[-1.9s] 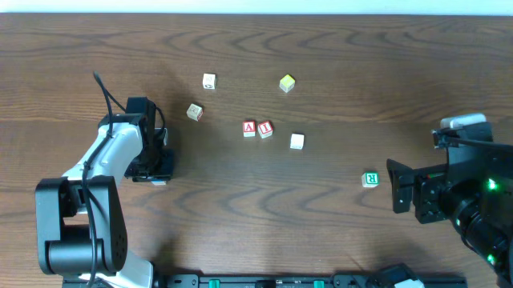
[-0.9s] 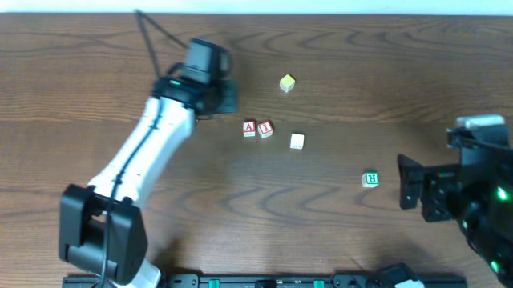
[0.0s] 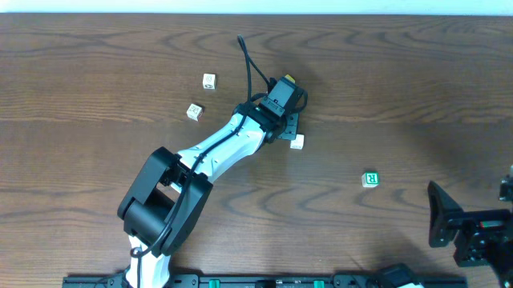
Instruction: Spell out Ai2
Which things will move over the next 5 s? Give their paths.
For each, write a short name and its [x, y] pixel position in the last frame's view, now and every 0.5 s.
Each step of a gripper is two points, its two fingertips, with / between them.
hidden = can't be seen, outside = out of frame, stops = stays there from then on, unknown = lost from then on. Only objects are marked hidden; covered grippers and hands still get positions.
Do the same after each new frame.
robot's left gripper: [279, 123]/[288, 124] [276, 126]/[286, 127] [275, 128]/[284, 129] [275, 128]/[284, 130] [275, 127]/[284, 129] [286, 129]/[296, 130] [277, 129]/[286, 130] [274, 129]/[290, 130] [274, 126]/[293, 128] [286, 124]/[286, 124] [286, 150]/[286, 150]
robot's right gripper: [431, 184]/[504, 179] [431, 184]/[504, 179] [432, 184]/[504, 179] [432, 184]/[504, 179] [432, 184]/[504, 179] [431, 184]/[503, 179] [431, 185]/[503, 180] [431, 185]/[503, 180] [431, 185]/[503, 180] [434, 187]/[507, 183] [454, 206]/outside

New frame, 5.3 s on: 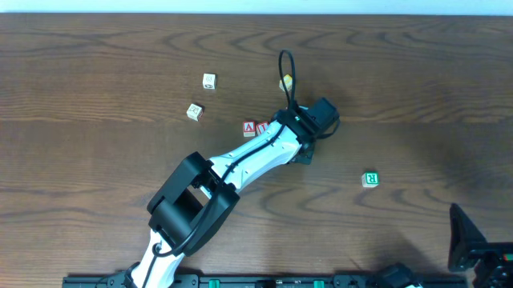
robot's left gripper: [288, 150]/[289, 150] [285, 140]/[286, 141] [287, 143]/[288, 143] [288, 144]/[288, 144] [316, 140]/[317, 140] [292, 97]/[293, 97] [188, 87]/[189, 87] [218, 125]/[219, 125] [225, 130]/[225, 130] [232, 130]/[233, 130] [238, 132]/[239, 132]
robot's right gripper: [454, 205]/outside [466, 209]/outside [466, 210]/outside [465, 210]/outside [466, 209]/outside [481, 198]/outside [354, 119]/[354, 119] [308, 121]/[308, 121] [299, 126]/[299, 126] [296, 132]/[296, 132] [288, 132]/[288, 132]

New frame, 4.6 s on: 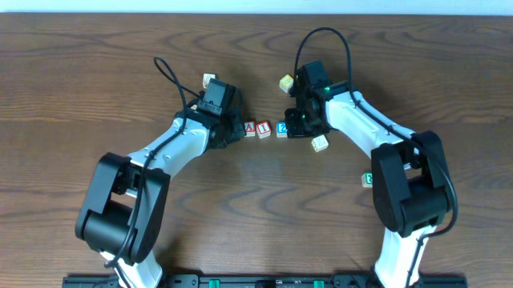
robot's left gripper: [235, 131]/[235, 131] [239, 133]/[240, 133] [241, 135]/[242, 135] [242, 132]/[243, 132] [241, 128]/[242, 128] [241, 127]/[241, 126] [231, 129]/[232, 129] [226, 111]/[227, 111] [230, 105]/[231, 105] [243, 107]/[243, 107] [247, 110]/[248, 110]
robot's right gripper: [294, 132]/[294, 132] [288, 132]/[288, 132] [285, 130]/[285, 130] [284, 130]/[284, 130] [283, 128]/[283, 128] [281, 128]/[281, 128] [282, 128]/[282, 128] [285, 136]/[285, 136] [265, 138]/[265, 138] [277, 123]/[277, 123] [284, 111]/[284, 111]

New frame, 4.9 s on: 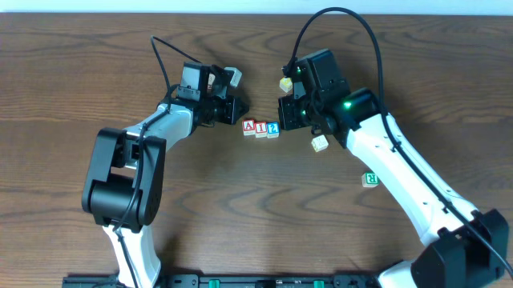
robot's left gripper: [247, 108]/[247, 108] [249, 115]/[249, 115] [251, 117]/[251, 117] [252, 117]/[252, 117] [255, 119]/[256, 119] [247, 102]/[247, 102] [223, 99]/[224, 99] [233, 136]/[233, 136] [241, 145]/[241, 145] [246, 146]/[246, 146] [247, 143]/[248, 143]
robot's right gripper: [284, 110]/[284, 110] [284, 112]/[284, 112] [284, 112]/[284, 112] [284, 112]/[284, 112] [284, 112]/[284, 112] [290, 115]/[290, 115] [294, 117]/[294, 117] [295, 121]/[295, 121] [295, 128]/[295, 128] [288, 144]/[288, 144] [277, 151]/[277, 151]

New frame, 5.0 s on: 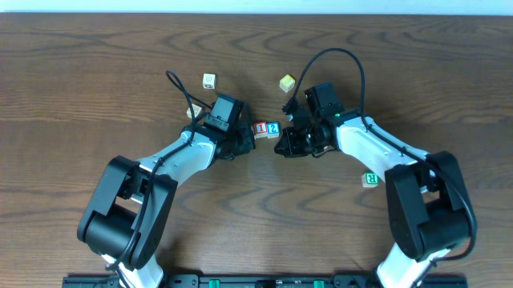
robot's left gripper: [247, 143]/[248, 143] [250, 143]/[251, 143] [252, 142]/[253, 142] [253, 141]/[253, 141] [253, 141]/[253, 141] [253, 141]/[254, 141] [253, 141]/[253, 141] [253, 141]/[253, 141] [252, 143]/[253, 142] [230, 127]/[231, 127] [231, 129]/[232, 129]
robot's right gripper: [277, 151]/[277, 151] [275, 152]/[275, 152] [276, 150]/[276, 150] [276, 147]/[276, 147] [271, 148]/[271, 148] [271, 143]/[271, 143] [270, 140]/[270, 140] [268, 139]/[268, 139] [266, 150]/[266, 150] [294, 127]/[294, 127] [291, 126]/[291, 126]

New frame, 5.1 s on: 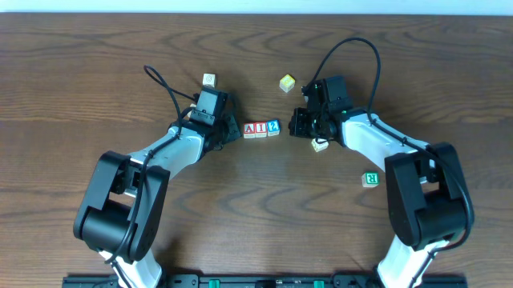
robot's left gripper: [231, 129]/[232, 129] [233, 129]/[234, 129] [233, 129]/[234, 129] [227, 129]/[227, 129] [200, 140]/[201, 140] [169, 176]/[212, 178] [167, 179]/[211, 181] [100, 196]/[146, 185] [121, 203]/[160, 194] [128, 206]/[166, 198] [128, 206]/[166, 198]
robot's right gripper: [291, 126]/[291, 126] [283, 131]/[283, 131] [281, 132]/[281, 132] [291, 130]/[291, 130] [332, 121]/[332, 121] [349, 206]/[394, 191] [351, 211]/[395, 196] stops

